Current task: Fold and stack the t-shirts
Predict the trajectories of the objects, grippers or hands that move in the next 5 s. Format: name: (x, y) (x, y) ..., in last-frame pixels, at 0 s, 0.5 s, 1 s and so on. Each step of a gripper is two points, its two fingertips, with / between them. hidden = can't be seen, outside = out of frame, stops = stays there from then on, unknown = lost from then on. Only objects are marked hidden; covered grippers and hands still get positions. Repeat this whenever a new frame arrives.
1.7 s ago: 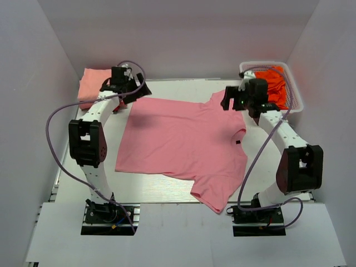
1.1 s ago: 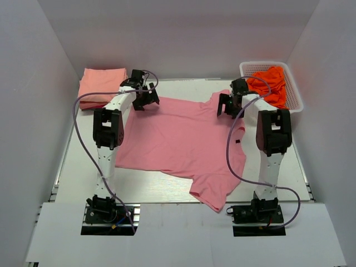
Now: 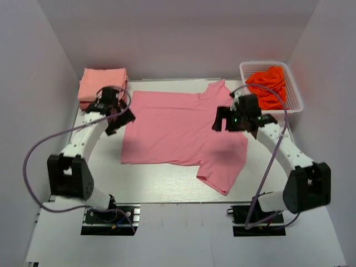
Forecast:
pink t-shirt: (189, 131) (189, 131) (189, 131) (188, 127) (187, 121) (186, 115) (186, 115) (186, 115) (189, 124) (193, 141) (193, 141)
robot's left gripper: (117, 132)/(132, 122) (121, 169)/(128, 161) (127, 160)/(127, 160) (126, 149)/(126, 149) (130, 125)/(130, 125) (132, 112)/(132, 112) (128, 111)/(139, 101) (134, 131)/(146, 122) (130, 135)/(143, 126) (118, 159)/(134, 150) (118, 123)/(134, 115)
robot's right gripper: (213, 127)/(228, 127) (217, 171)/(233, 176) (218, 186)/(231, 191) (219, 174)/(219, 174) (226, 128)/(226, 128) (234, 102)/(234, 102) (227, 96)/(240, 101) (241, 136)/(249, 138) (246, 140)/(246, 140) (248, 166)/(262, 171) (221, 151)/(237, 156)

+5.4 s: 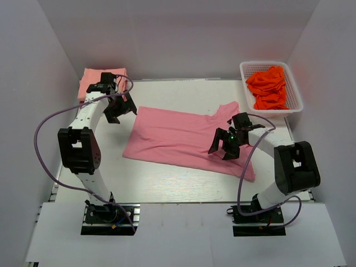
pink t-shirt: (193, 141) (193, 141) (193, 141) (193, 141) (193, 141) (193, 141) (193, 141) (193, 141) (193, 142) (191, 148) (191, 150)
robot's left gripper: (120, 122)/(136, 114) (120, 118)/(136, 109) (125, 113)/(139, 106) (126, 117)/(141, 110) (126, 112)/(141, 105) (134, 111)/(148, 106) (138, 111)/(147, 108) (143, 111)/(143, 111) (140, 111)/(140, 111) (134, 122)/(134, 122) (109, 132)/(124, 122)
robot's right gripper: (209, 152)/(222, 158) (207, 122)/(221, 126) (222, 139)/(239, 142) (210, 142)/(224, 145) (204, 112)/(217, 116) (217, 94)/(233, 97) (226, 98)/(240, 100) (231, 107)/(231, 107) (238, 108)/(238, 108) (243, 138)/(243, 138) (233, 155)/(249, 161)

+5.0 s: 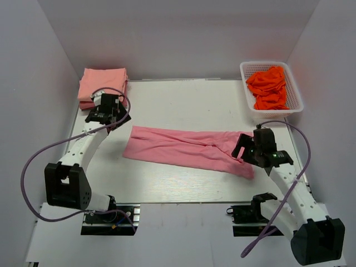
pink t-shirt: (191, 150) (191, 150) (191, 150) (191, 150) (191, 150) (190, 149) (187, 147) (187, 147) (187, 147) (185, 146) (183, 147)
robot's left gripper: (109, 129)/(125, 119) (137, 126)/(151, 121) (131, 136)/(142, 132) (131, 130)/(141, 124) (132, 134)/(139, 130) (135, 126)/(135, 126) (131, 125)/(134, 123) (131, 132)/(131, 132) (133, 106)/(133, 106) (122, 133)/(124, 132) (118, 117)/(132, 108)
robot's right gripper: (233, 153)/(249, 159) (225, 140)/(240, 144) (225, 142)/(240, 147) (225, 144)/(240, 148) (226, 145)/(241, 149) (226, 146)/(241, 150) (218, 145)/(232, 145) (198, 138)/(207, 132) (196, 141)/(203, 137) (197, 145)/(205, 140) (203, 140)/(219, 138)

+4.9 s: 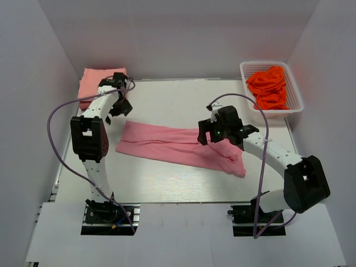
pink t-shirt: (183, 147) (181, 146) (175, 142) (174, 136) (174, 136) (176, 137) (184, 136) (184, 136) (184, 136) (183, 137) (181, 141)
robot's left gripper: (110, 124)/(125, 116) (135, 139)/(150, 133) (143, 180)/(160, 173) (166, 147)/(183, 144) (138, 133)/(156, 128) (134, 176)/(152, 172) (140, 175)/(156, 171) (144, 173)/(157, 170) (142, 180)/(151, 177) (153, 175)/(153, 175) (152, 179)/(152, 179)
robot's right gripper: (198, 139)/(213, 134) (212, 157)/(228, 159) (191, 106)/(203, 107) (184, 96)/(197, 94) (176, 130)/(189, 129) (186, 132)/(200, 132) (190, 135)/(203, 133) (189, 171)/(203, 170) (177, 185)/(192, 188) (175, 186)/(183, 190) (179, 191)/(179, 191)

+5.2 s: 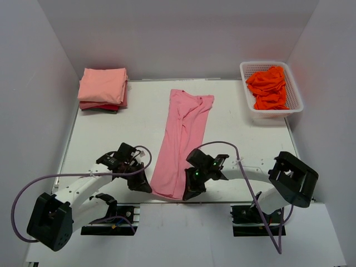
pink t-shirt: (180, 143) (183, 134) (183, 127) (184, 126) (185, 125) (185, 124) (186, 124) (185, 131) (184, 138) (185, 137) (185, 134)
robot's left gripper: (151, 191)/(151, 191) (160, 160)/(160, 160) (168, 124)/(168, 124) (170, 119)/(170, 119) (159, 108)/(174, 101) (151, 142)/(166, 137) (158, 153)/(164, 150) (161, 155)/(161, 155) (161, 149)/(161, 149) (168, 118)/(168, 118) (164, 117)/(177, 111)
robot's right gripper: (183, 199)/(183, 199) (186, 171)/(186, 171) (192, 137)/(192, 137) (197, 132)/(197, 132) (192, 109)/(204, 114) (196, 144)/(209, 149) (189, 157)/(197, 160) (194, 163)/(194, 163) (200, 162)/(200, 162) (207, 133)/(207, 133) (201, 122)/(213, 128)

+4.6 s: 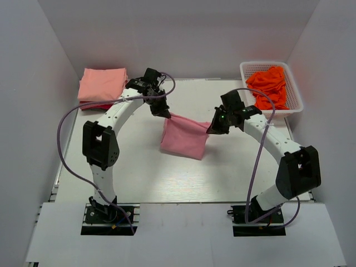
pink t-shirt: (185, 136) (185, 134) (185, 134) (185, 134) (180, 127) (152, 95) (122, 71) (108, 67) (101, 75) (99, 77) (98, 78)
robot's left gripper: (169, 117)/(169, 117) (163, 116)/(178, 110) (159, 128)/(174, 127) (169, 134)/(174, 134) (171, 120)/(171, 120) (149, 86)/(149, 86) (112, 64)/(112, 64) (94, 61)/(94, 61) (77, 71)/(94, 69) (83, 71)/(100, 67) (137, 114)/(154, 110)
robot's right gripper: (208, 132)/(208, 132) (200, 121)/(214, 127) (202, 117)/(216, 123) (205, 124)/(219, 130) (211, 129)/(226, 133) (215, 126)/(230, 130) (213, 125)/(228, 130) (211, 121)/(225, 127) (208, 119)/(222, 126) (207, 118)/(221, 124) (215, 132)/(229, 137)

